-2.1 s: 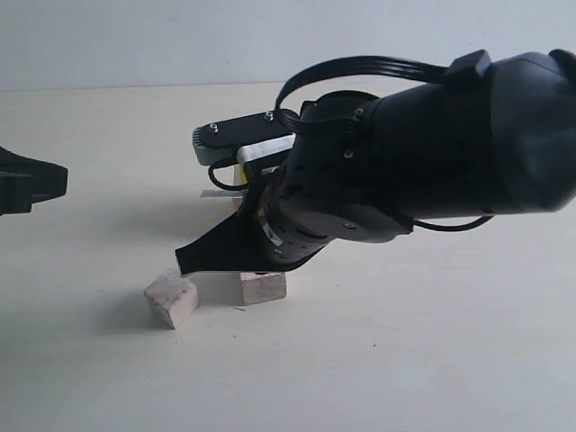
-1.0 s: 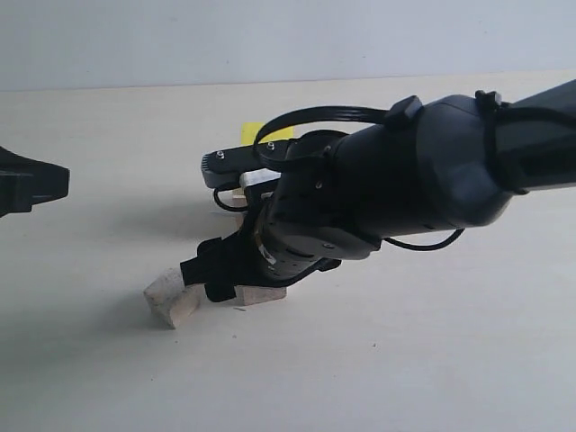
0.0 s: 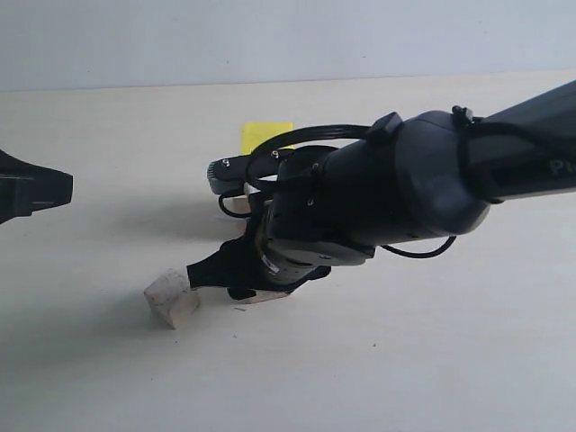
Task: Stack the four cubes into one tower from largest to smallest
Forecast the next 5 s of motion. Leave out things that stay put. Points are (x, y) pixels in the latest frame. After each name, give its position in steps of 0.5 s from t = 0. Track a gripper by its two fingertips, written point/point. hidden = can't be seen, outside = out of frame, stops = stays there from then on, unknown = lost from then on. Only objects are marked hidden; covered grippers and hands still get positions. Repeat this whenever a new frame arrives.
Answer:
medium wooden cube: (264, 274) (272, 245) (267, 103) (273, 78) (276, 99) (272, 108) (271, 116) (270, 120) stops
robot's right gripper: (241, 280)/(289, 269) (241, 247)/(298, 231) (239, 47)/(307, 42) (263, 79)/(321, 79) (245, 85)/(302, 87) (242, 101)/(297, 102) (243, 116)/(296, 116) (241, 114)/(295, 114) (240, 114)/(293, 116) stops

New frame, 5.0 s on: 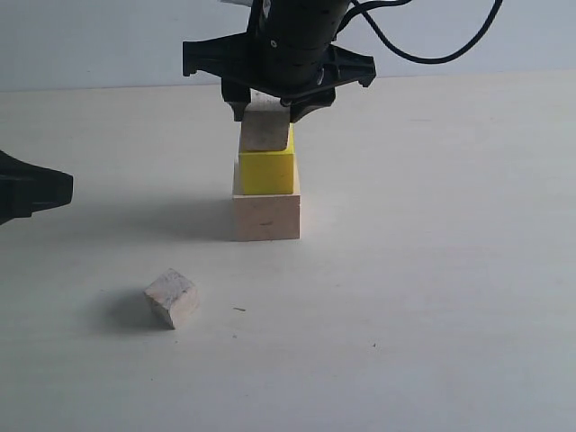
robot's left gripper: (70, 188)/(71, 189) (70, 188)/(71, 189) (70, 188)/(71, 189) (70, 188)/(71, 189) (70, 188)/(71, 189) (70, 188)/(71, 189) (70, 188)/(71, 189) (38, 189)/(39, 189) outside outside outside
robot's right gripper: (237, 114)/(290, 117) (240, 114)/(293, 115) (243, 114)/(296, 115) (242, 114)/(295, 115) (232, 112)/(301, 114) (229, 81)/(302, 87) (221, 152)/(221, 152) (196, 285)/(197, 284) (157, 284)/(189, 260) (134, 294)/(175, 260) (133, 291)/(170, 256)

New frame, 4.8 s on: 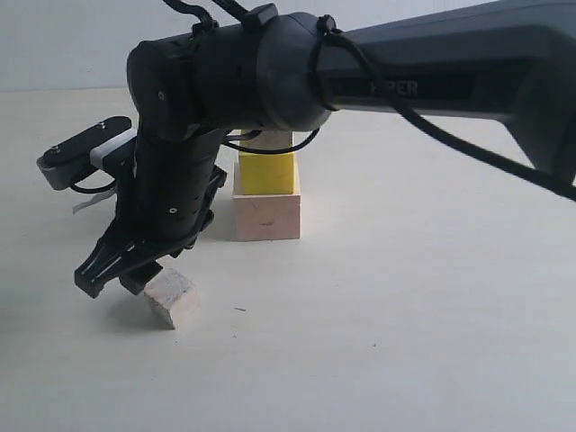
small wooden cube: (171, 298) (171, 298) (171, 298) (170, 284) (160, 175) (234, 52) (261, 10) (266, 12) hidden (450, 3) hidden
robot's right gripper: (132, 289)/(170, 254) (144, 294)/(179, 258) (155, 312)/(190, 277) (163, 308)/(193, 280) (130, 185)/(175, 161) (209, 10)/outside outside (243, 15)/outside outside outside outside

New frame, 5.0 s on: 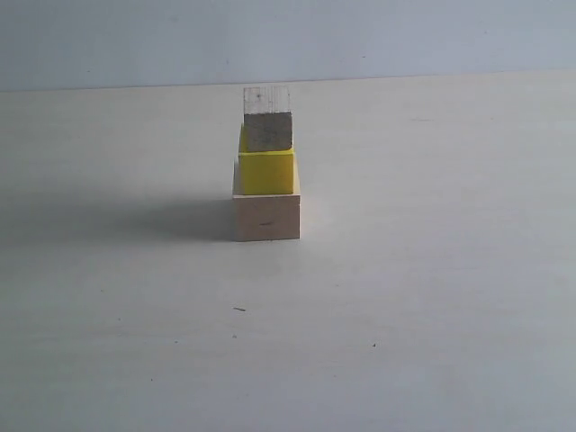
small wooden cube: hidden (342, 27) (307, 26) (286, 27) (282, 55) (272, 73) stops
robot's right gripper: outside (332, 26)/(365, 10) outside (270, 21)/(311, 14) (261, 48)/(303, 46) (249, 61)/(293, 61) (252, 63)/(299, 68) (251, 75)/(296, 80) (243, 39)/(289, 44) (248, 58)/(294, 62) (244, 65)/(290, 66)

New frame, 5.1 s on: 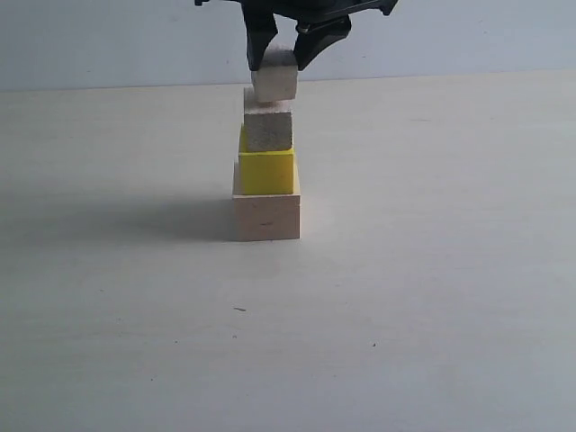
small wooden cube: (274, 75) (269, 77) (267, 85) stops
robot's right gripper: (250, 63)/(295, 64) (245, 69)/(291, 71) (243, 73)/(288, 75) (227, 80)/(289, 85) (244, 29)/(311, 35) outside (350, 33)/(351, 33) outside outside outside outside

